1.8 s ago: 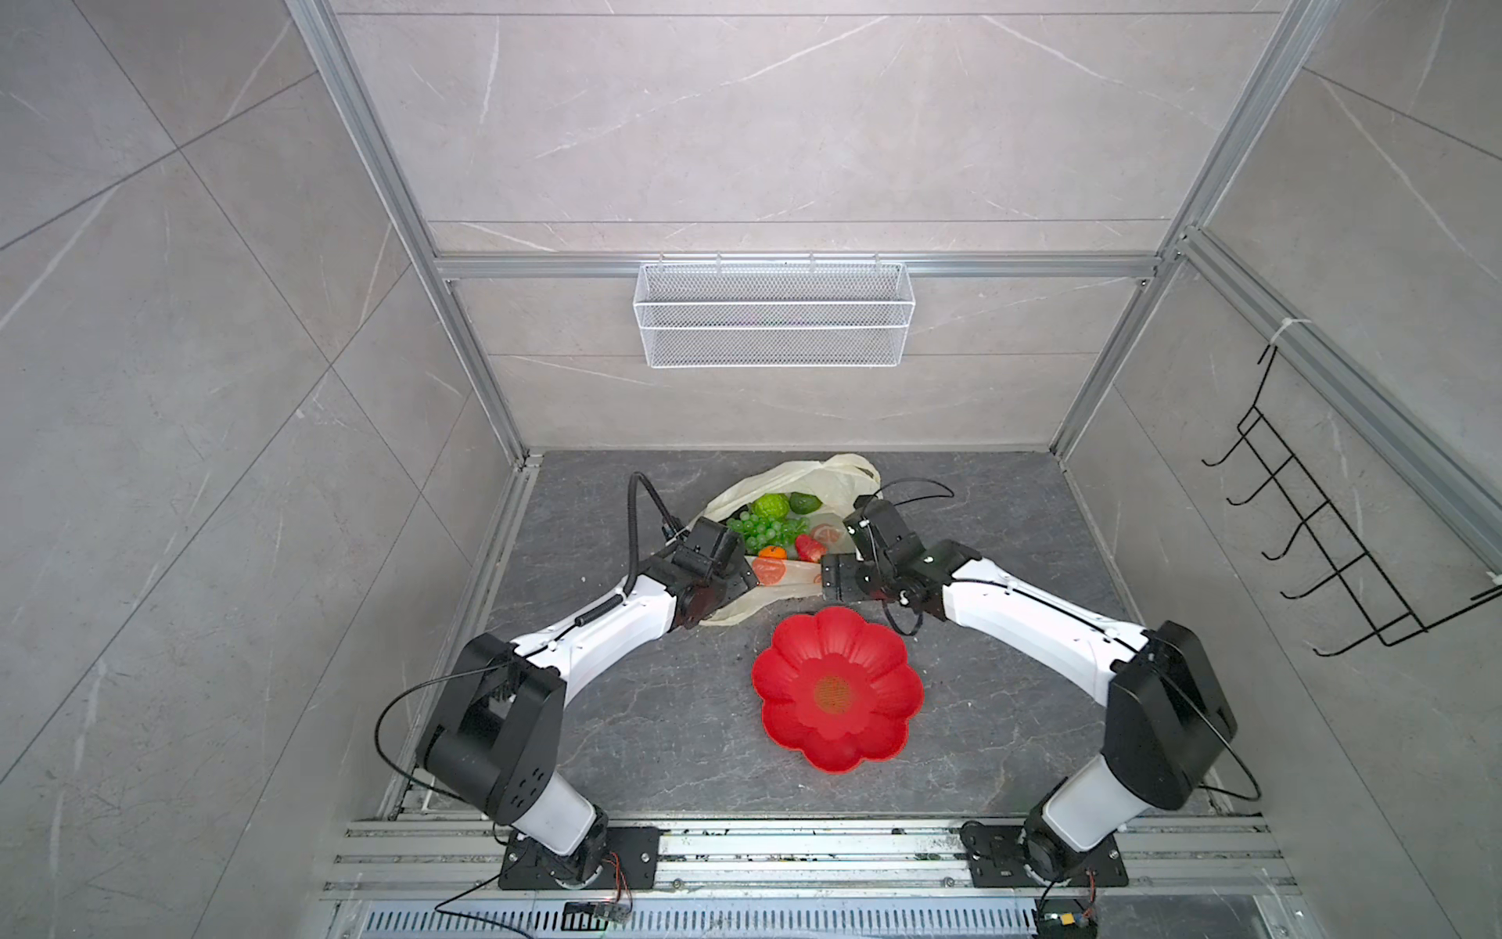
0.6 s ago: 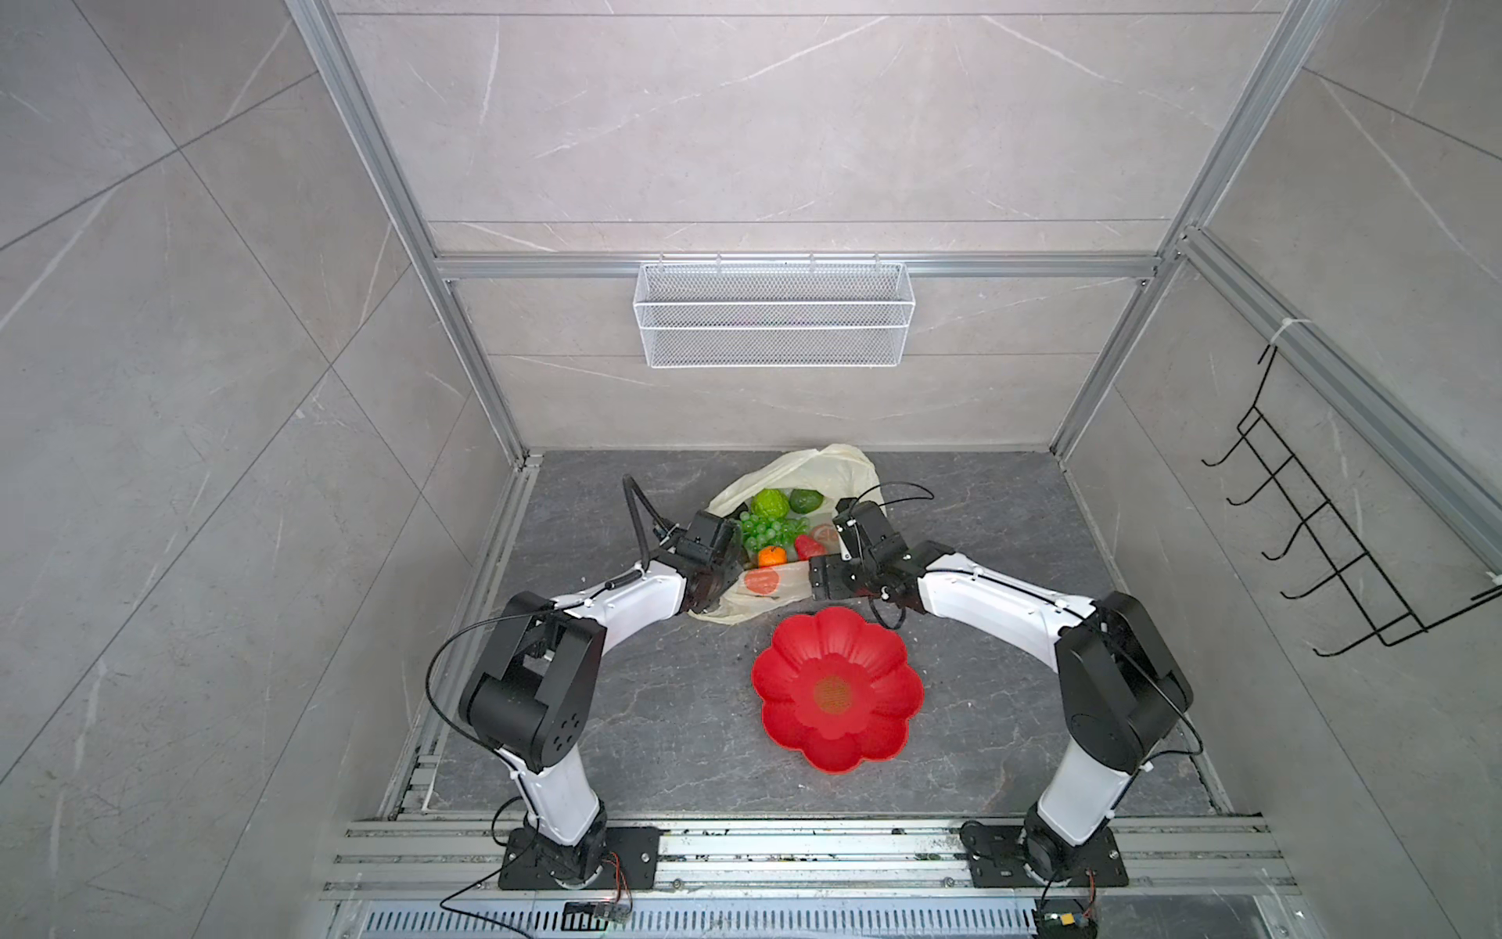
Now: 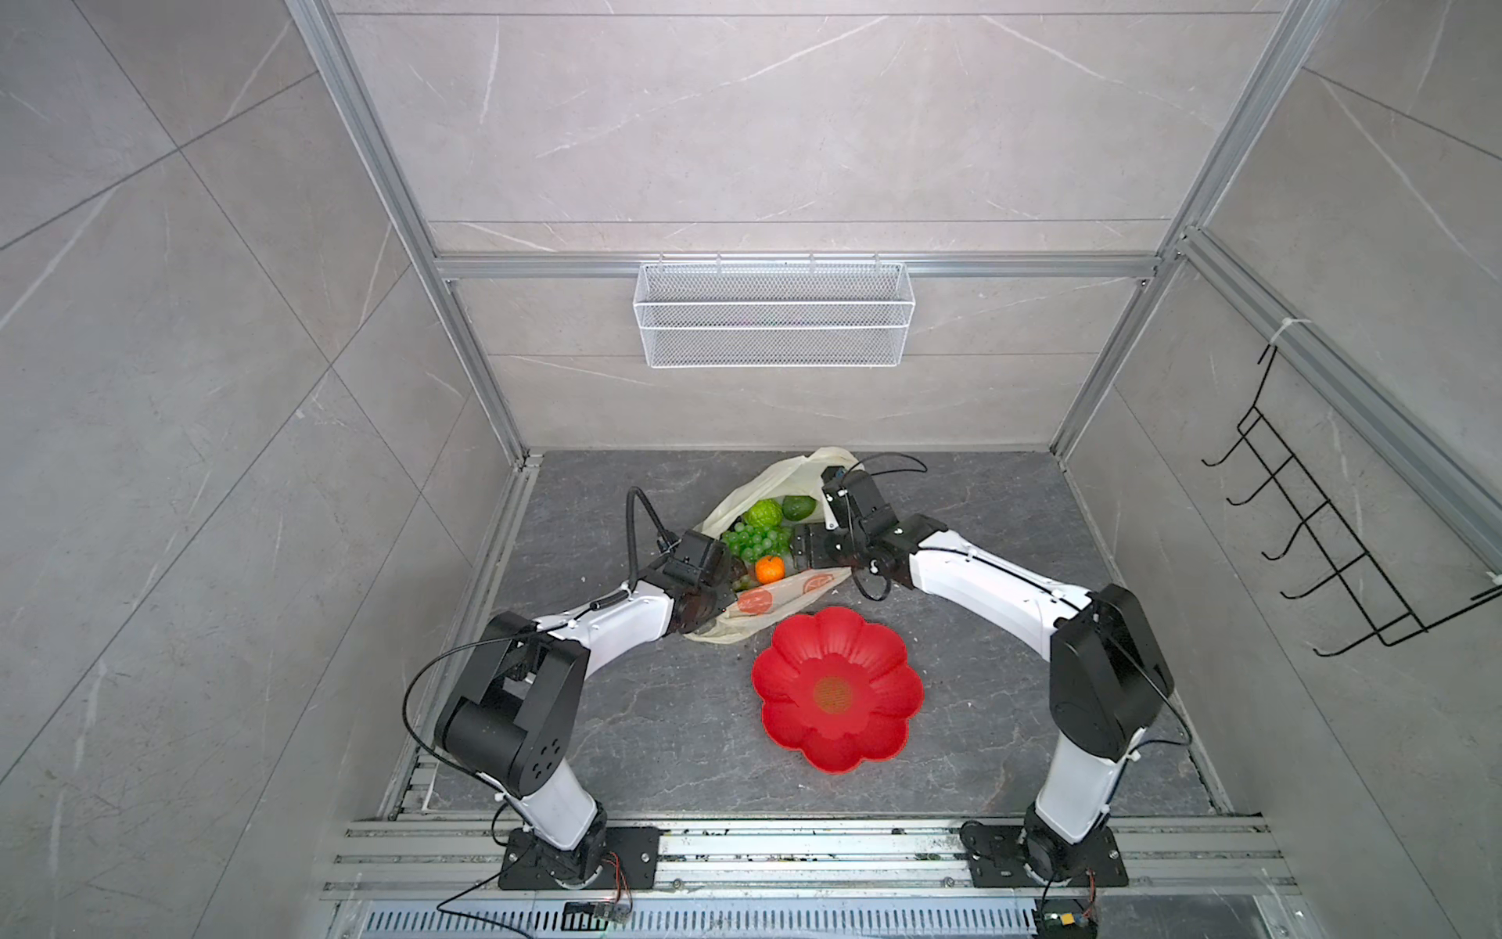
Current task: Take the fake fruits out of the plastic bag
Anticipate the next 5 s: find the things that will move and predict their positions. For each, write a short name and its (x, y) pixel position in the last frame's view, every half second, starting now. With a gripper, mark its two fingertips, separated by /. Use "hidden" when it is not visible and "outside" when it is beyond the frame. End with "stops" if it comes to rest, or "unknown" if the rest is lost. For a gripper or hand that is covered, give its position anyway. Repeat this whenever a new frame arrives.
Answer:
red strawberry: hidden hidden hidden (814, 554) hidden hidden hidden hidden hidden hidden (866, 716)
right gripper: (798, 561)/(796, 531) (776, 567)/(772, 539) (778, 553)/(778, 526) (800, 548)/(813, 531) (798, 555)/(820, 543) (800, 554)/(819, 543) (804, 538)/(823, 528) (824, 601)/(842, 592) (842, 681)/(866, 669) (850, 723)/(878, 708) (852, 730)/(880, 714)

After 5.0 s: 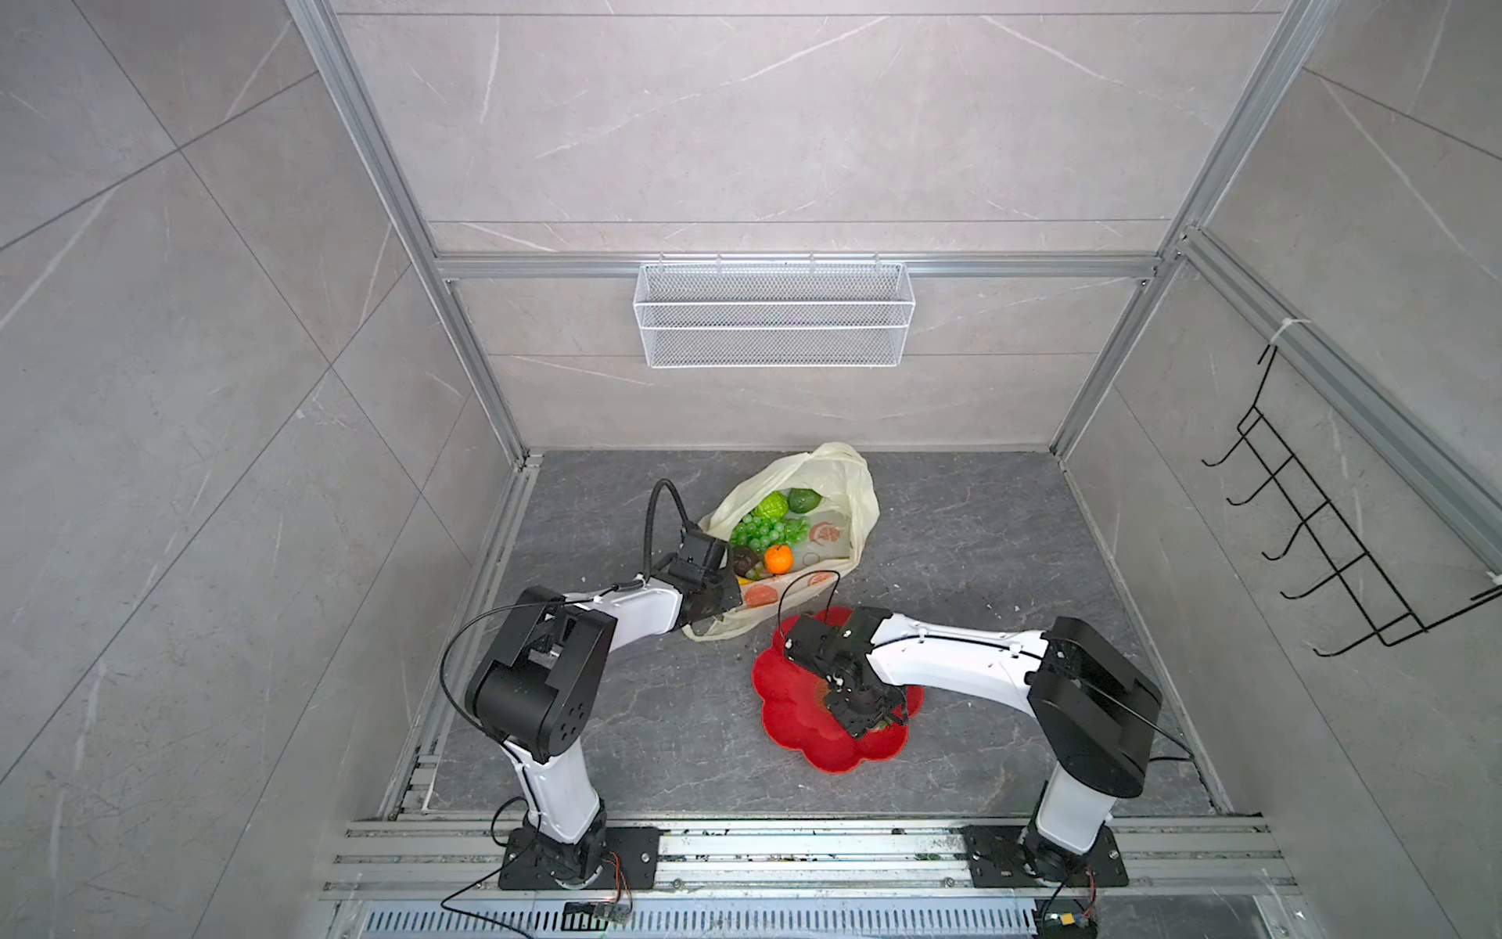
right gripper: (852, 730)/(880, 714) (844, 727)/(884, 707) (826, 687)/(855, 665) (795, 596)/(794, 564) (789, 534)/(795, 505) (783, 512)/(801, 492) (782, 512)/(805, 497) (785, 508)/(809, 498) (785, 500)/(806, 491) (781, 500)/(803, 491) (780, 513)/(797, 498)

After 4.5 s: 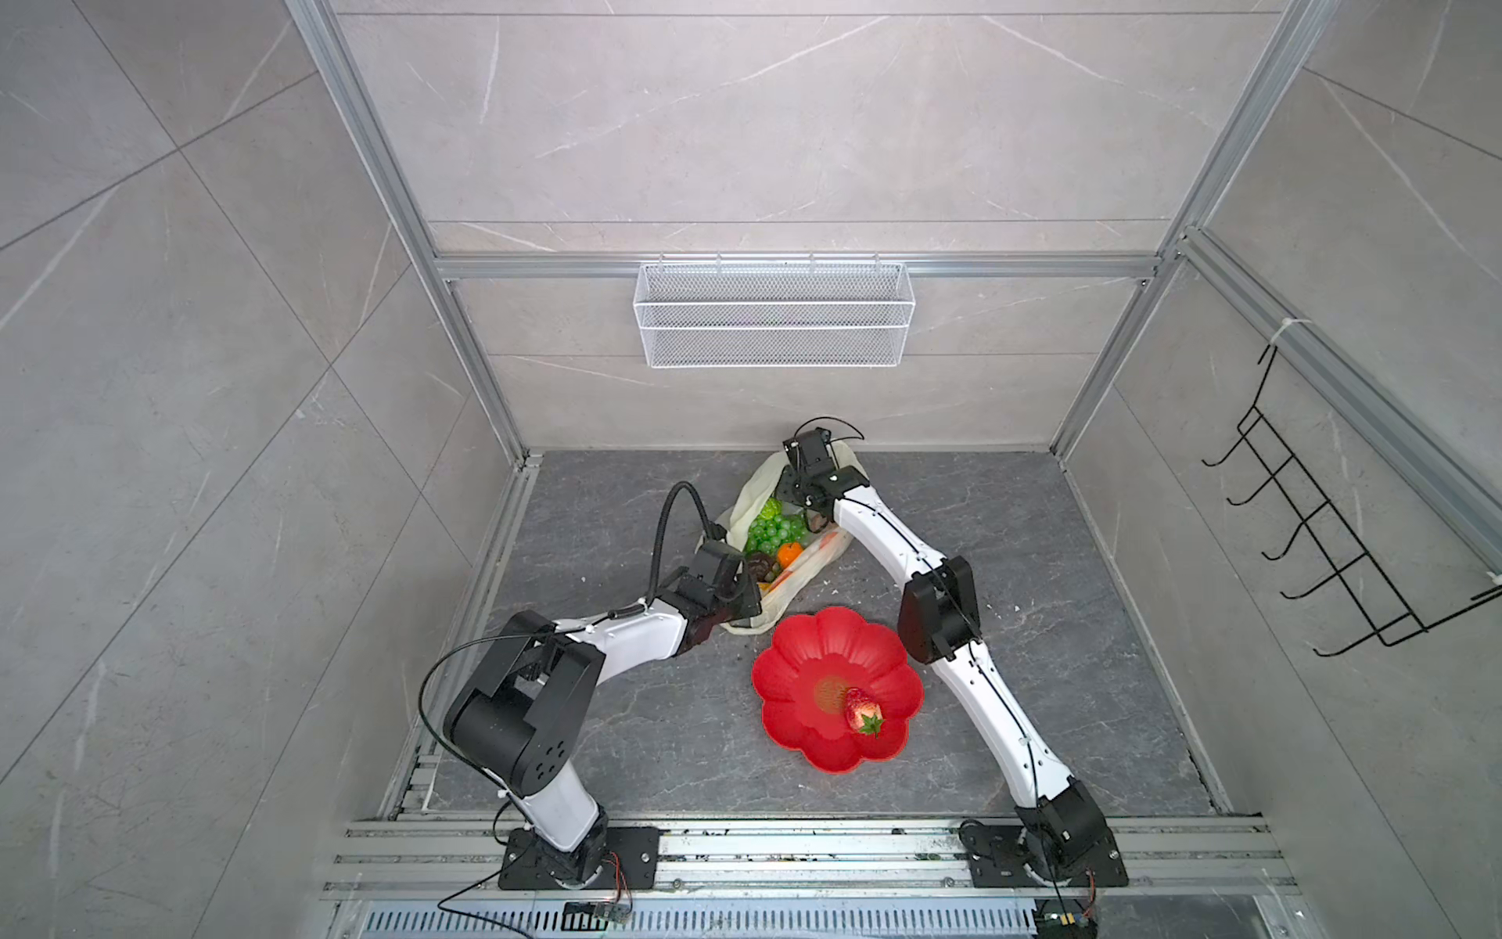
right gripper: (781, 500)/(803, 491) (780, 513)/(797, 498) (778, 527)/(791, 506) (780, 547)/(791, 522) (798, 594)/(812, 573) (815, 641)/(834, 624) (827, 680)/(851, 664) (824, 681)/(850, 661) (820, 681)/(853, 658) (803, 628)/(828, 602) (784, 561)/(794, 532)

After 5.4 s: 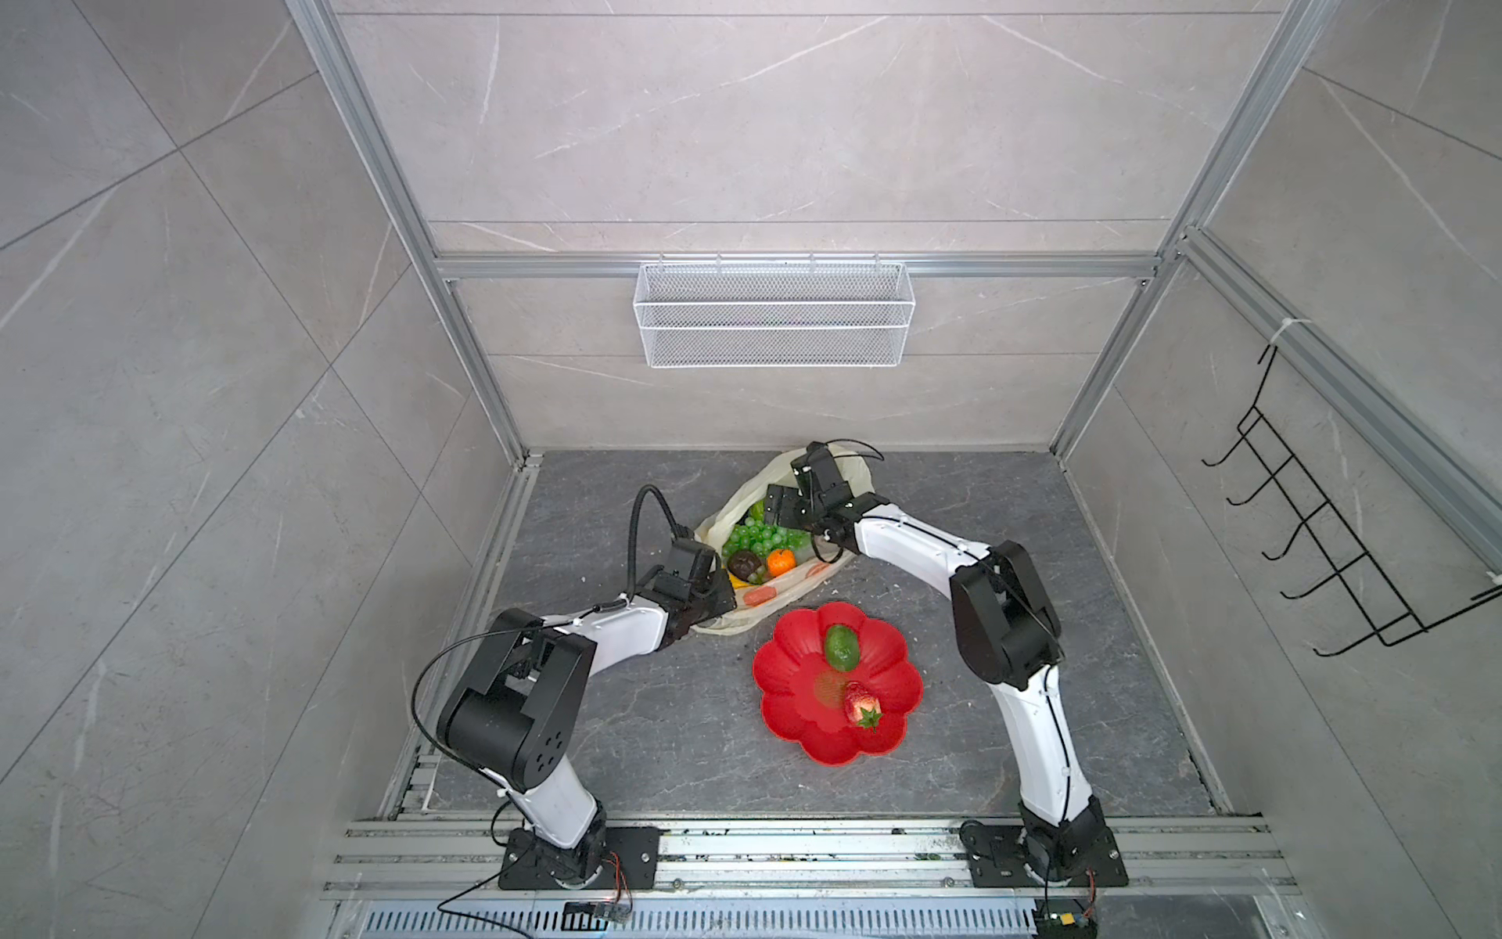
bumpy light green fruit: (770, 509) hidden hidden hidden hidden hidden hidden (796, 627) hidden hidden hidden
right gripper: (770, 519)/(772, 488) (760, 519)/(768, 491) (752, 518)/(765, 493) (762, 514)/(767, 488) (775, 521)/(777, 493) (781, 543)/(781, 515) (785, 603)/(788, 571) (792, 670)/(794, 635) (804, 709)/(798, 673) stops

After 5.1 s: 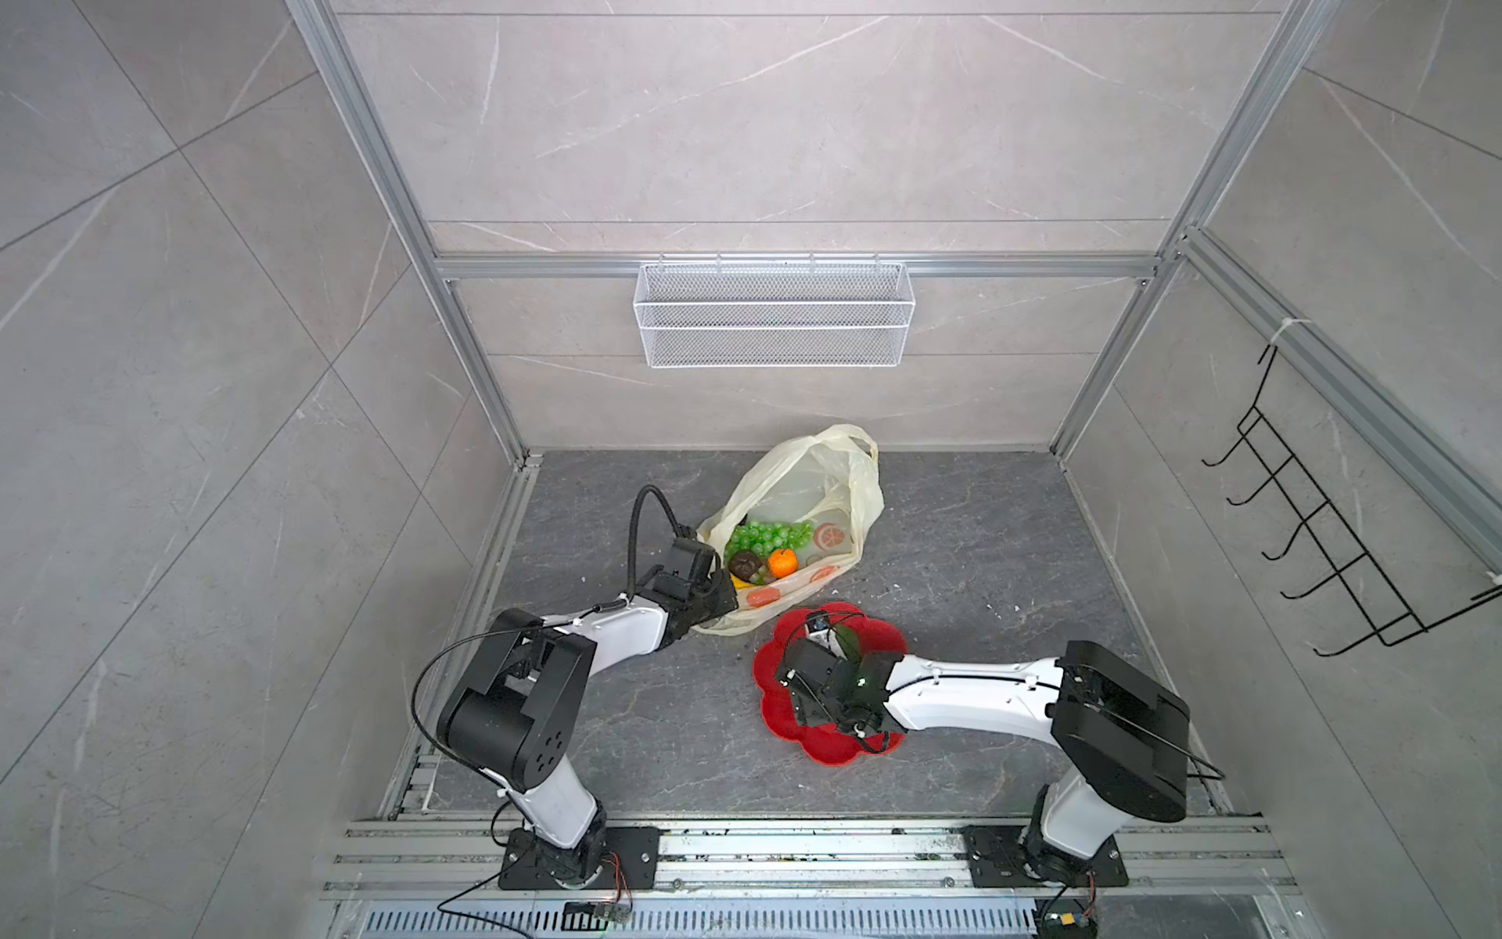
right gripper: (807, 716)/(803, 676) (806, 716)/(801, 670) (796, 693)/(792, 646) (775, 634)/(772, 594) (753, 575)/(751, 542) (742, 580)/(740, 550) (743, 580)/(741, 551) (745, 580)/(742, 552) (748, 578)/(743, 550) (754, 563)/(753, 533) (771, 570)/(770, 538)

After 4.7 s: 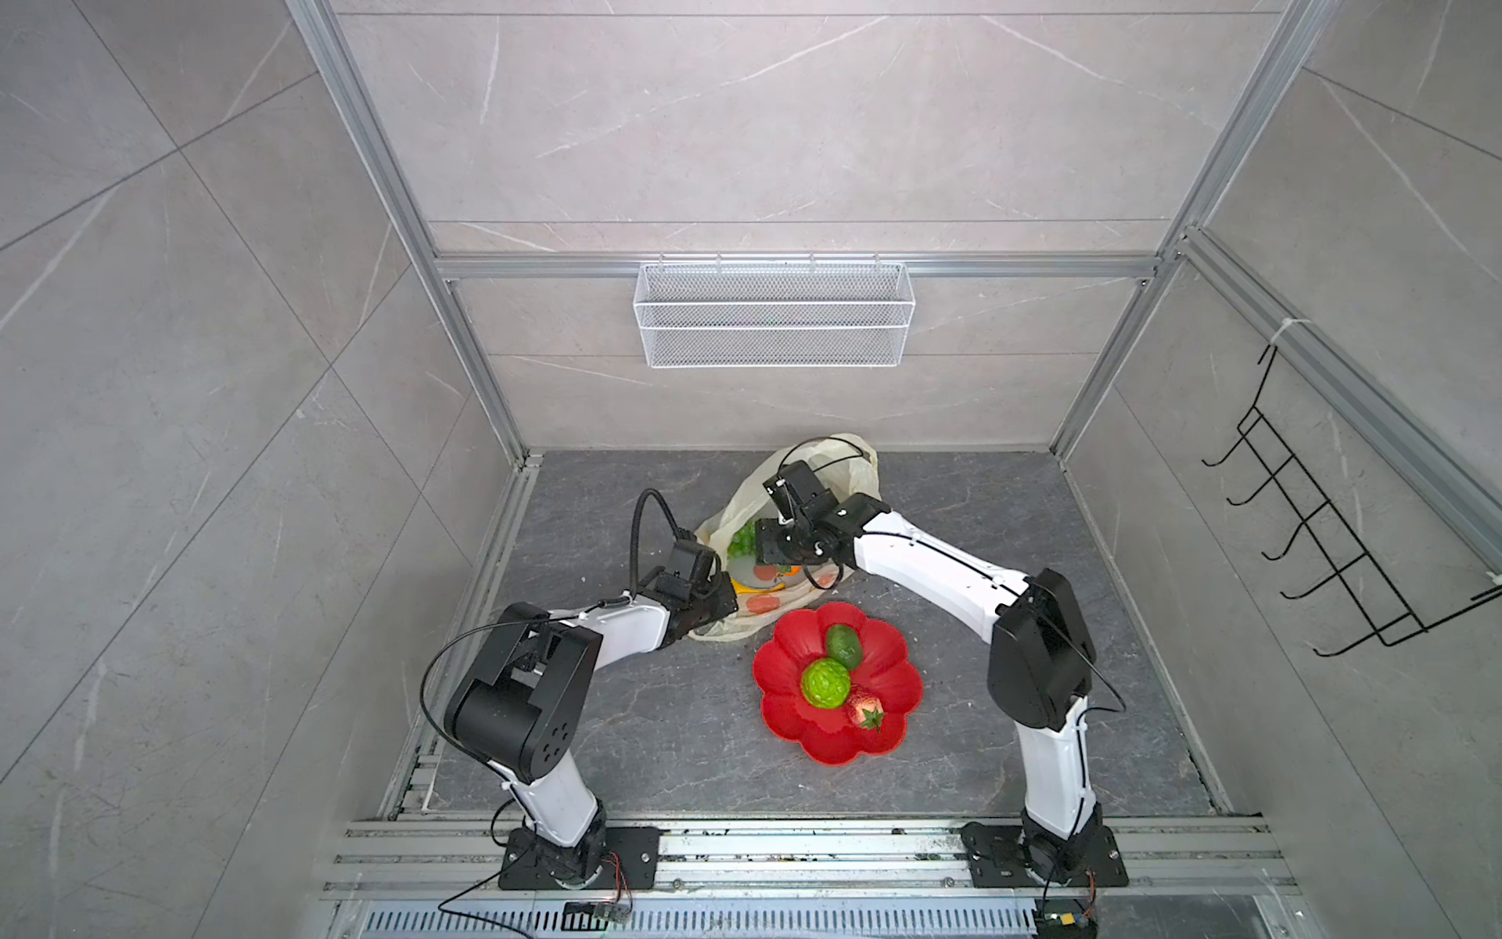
cream plastic bag: (791, 533) (791, 533) (791, 533) (791, 533) (788, 533) (784, 533) (768, 531) (756, 533) stops
green grape bunch: (765, 540) (766, 539) (767, 538) (767, 538) (765, 538) (763, 539) (749, 548) (737, 557) hidden hidden (771, 517)
yellow fruit: (742, 587) (742, 587) (742, 587) (741, 586) (736, 584) (731, 581) (720, 571) stops
left gripper: (730, 599)/(737, 606) (730, 599)/(737, 606) (730, 599)/(737, 606) (728, 592)/(736, 600) (723, 557)/(737, 570) (748, 513)/(762, 522) (713, 524)/(722, 531) (688, 543)/(695, 550) (686, 557)/(693, 564) (690, 574)/(697, 581) (696, 589)/(703, 596)
right gripper: (760, 561)/(760, 531) (779, 575)/(777, 542) (797, 590)/(794, 554) (808, 594)/(803, 558) (791, 564)/(787, 531) (785, 552)/(786, 520) (744, 541)/(746, 511) (707, 552)/(709, 523) (700, 561)/(699, 532) (707, 569)/(701, 542) (711, 571)/(702, 546)

